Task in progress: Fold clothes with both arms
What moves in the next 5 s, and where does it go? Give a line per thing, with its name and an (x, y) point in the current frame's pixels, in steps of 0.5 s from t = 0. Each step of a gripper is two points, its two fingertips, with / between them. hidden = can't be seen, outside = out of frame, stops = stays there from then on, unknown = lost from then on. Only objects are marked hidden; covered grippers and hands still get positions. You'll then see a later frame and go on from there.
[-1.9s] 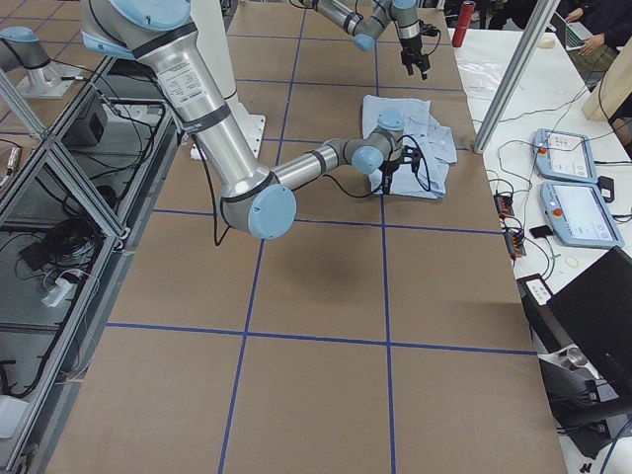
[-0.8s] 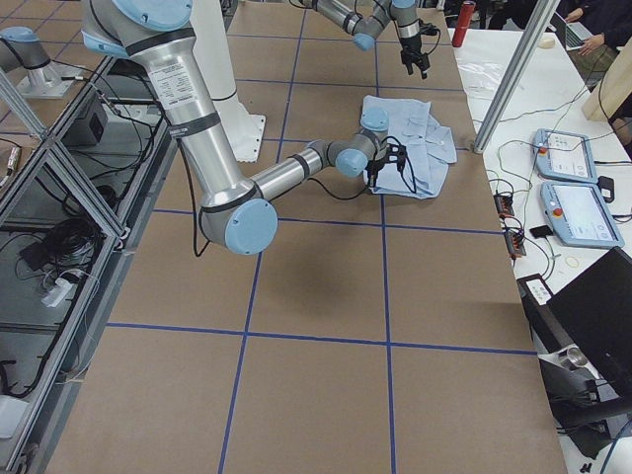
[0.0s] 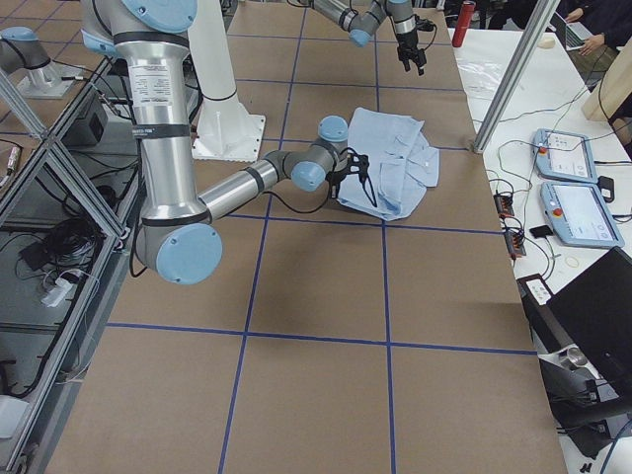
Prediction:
light blue shirt: (386, 164) (349, 175) (329, 181) (319, 183) (310, 185) (310, 185) (310, 185) (310, 185) (313, 182) (328, 172) (343, 161)
robot's left gripper: (407, 72)/(420, 76) (405, 72)/(418, 75) (403, 70)/(415, 74) (397, 76)/(409, 80) (365, 93)/(374, 98) (340, 116)/(348, 123) (339, 124)/(346, 131) (337, 126)/(343, 132) (339, 129)/(340, 131) (357, 119)/(357, 120) (390, 116)/(390, 116)
robot's right gripper: (335, 195)/(335, 196) (281, 188)/(281, 188) (234, 178)/(234, 178) (240, 164)/(240, 172) (287, 148)/(289, 169) (307, 147)/(308, 170) (311, 147)/(312, 169) (312, 147)/(313, 169) (313, 147)/(314, 169) stops

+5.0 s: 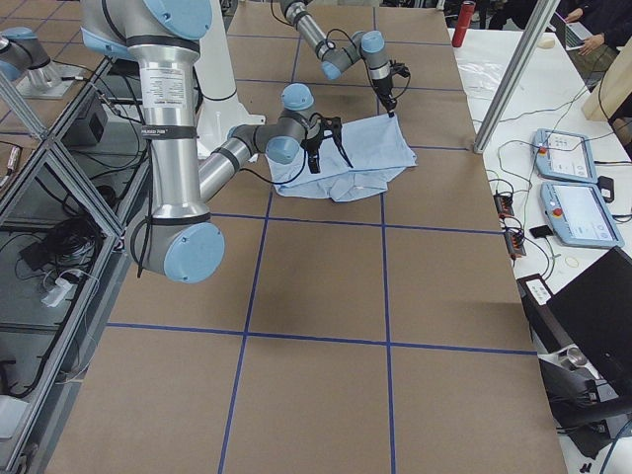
light blue shirt: (343, 161) (352, 159) (360, 157) stops
robot's left gripper: (390, 116)/(390, 116) (415, 121)/(415, 121) (421, 120)/(421, 120) (420, 112)/(426, 115) (405, 89)/(412, 93) (394, 76)/(400, 82) (392, 76)/(398, 82) (390, 79)/(396, 85) (387, 82)/(393, 89) (385, 85)/(391, 92) (383, 88)/(389, 94)
robot's right gripper: (317, 150)/(318, 172) (320, 151)/(320, 173) (322, 154)/(322, 176) (325, 152)/(325, 174) (320, 149)/(321, 169) (306, 138)/(310, 157) (304, 139)/(309, 156) (304, 148)/(310, 163) (302, 152)/(309, 167) (304, 157)/(310, 172) (304, 166)/(310, 181)

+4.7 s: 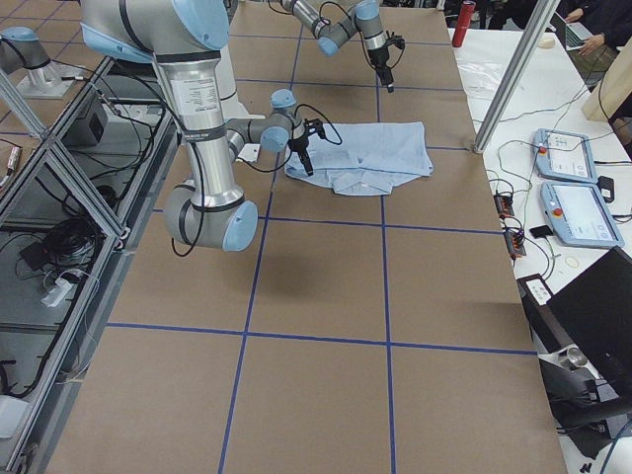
robot's left gripper: (384, 86)/(390, 93) (382, 89)/(388, 95) (382, 90)/(388, 96) (382, 90)/(388, 96) (383, 92)/(388, 98) (383, 92)/(388, 98) (383, 92)/(389, 98) (379, 96)/(385, 101) (378, 96)/(384, 102) (376, 94)/(381, 99) (342, 92)/(346, 96)
robot's right gripper: (304, 160)/(311, 175) (302, 174)/(308, 189) (297, 182)/(303, 197) (315, 160)/(321, 175) (325, 162)/(332, 175) (322, 166)/(329, 179) (326, 174)/(334, 187) (340, 191)/(349, 206) (350, 175)/(360, 190) (351, 158)/(360, 174) (338, 150)/(343, 169)

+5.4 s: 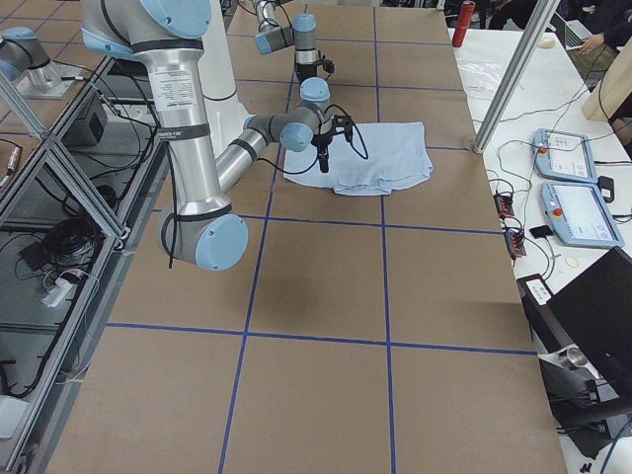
robot's left gripper: (306, 108)/(312, 114) (286, 119)/(290, 126) (285, 123)/(288, 129) (285, 125)/(288, 130) (286, 126)/(288, 130) (289, 125)/(292, 129) (290, 124)/(293, 129) (290, 125)/(292, 129) (291, 126)/(292, 126) (295, 123)/(295, 123) (296, 123)/(296, 123)
robot's right gripper: (323, 151)/(325, 172) (317, 151)/(318, 171) (316, 150)/(317, 170) (317, 151)/(317, 171) (317, 153)/(317, 173) (317, 153)/(317, 173) (317, 155)/(317, 175) (316, 156)/(317, 176) (316, 156)/(317, 176) (312, 150)/(309, 170) (299, 150)/(289, 167)

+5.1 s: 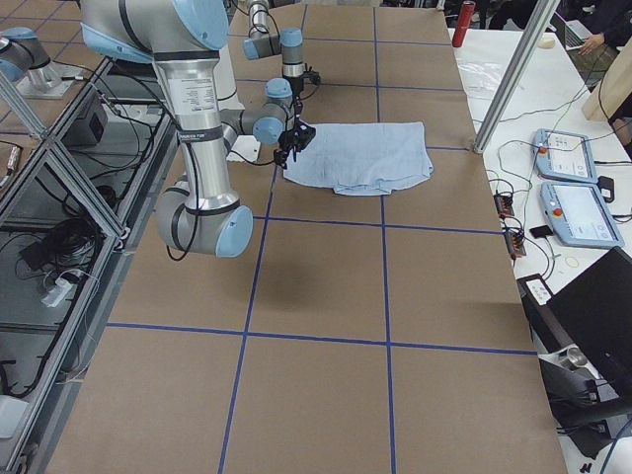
light blue shirt: (358, 157) (358, 157) (358, 157) (358, 157) (358, 157) (358, 157) (359, 157) (359, 157) (360, 157) (360, 156) (344, 152)
robot's left gripper: (296, 123)/(296, 123) (296, 123)/(297, 123) (296, 123)/(296, 124) (296, 123)/(296, 124) (296, 123)/(296, 124) (296, 123)/(296, 124) (296, 124)/(297, 124) (297, 124)/(297, 124) (297, 124)/(297, 124) (297, 119)/(297, 119) (289, 105)/(289, 105)
robot's right gripper: (298, 152)/(285, 168) (296, 153)/(281, 165) (295, 159)/(280, 171) (293, 161)/(277, 173) (290, 162)/(275, 174) (288, 166)/(278, 173) (287, 167)/(280, 172) (285, 168)/(285, 168) (288, 163)/(288, 163) (289, 151)/(289, 151) (281, 141)/(281, 141)

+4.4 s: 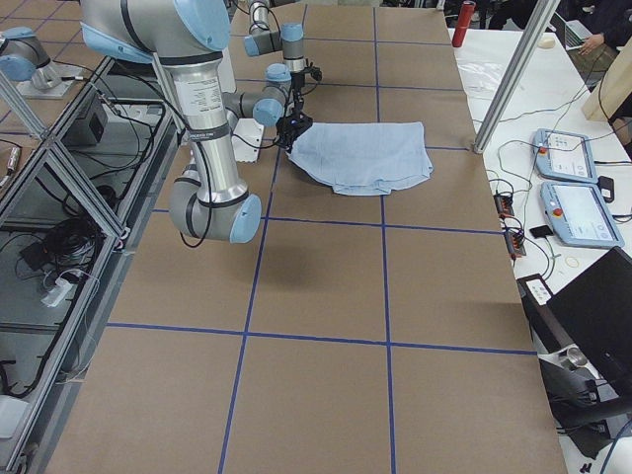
light blue shirt: (361, 156) (346, 152) (331, 149) (332, 150) (332, 152) (337, 152) (342, 150) stops
robot's left gripper: (297, 120)/(297, 120) (291, 107)/(291, 107) (277, 94)/(277, 94) (273, 89)/(273, 89) (296, 94)/(296, 94) (329, 98)/(329, 98) (357, 104)/(358, 104) (366, 108)/(367, 108) (371, 114)/(371, 114) (377, 108)/(384, 110) (380, 93)/(394, 97)
robot's right gripper: (290, 152)/(290, 152) (283, 142)/(283, 142) (259, 129)/(259, 129) (260, 125)/(260, 125) (293, 132)/(293, 132) (325, 131)/(325, 131) (355, 135)/(354, 135) (368, 141)/(368, 141) (369, 148)/(369, 148) (375, 148)/(373, 151) (384, 142)/(374, 156)

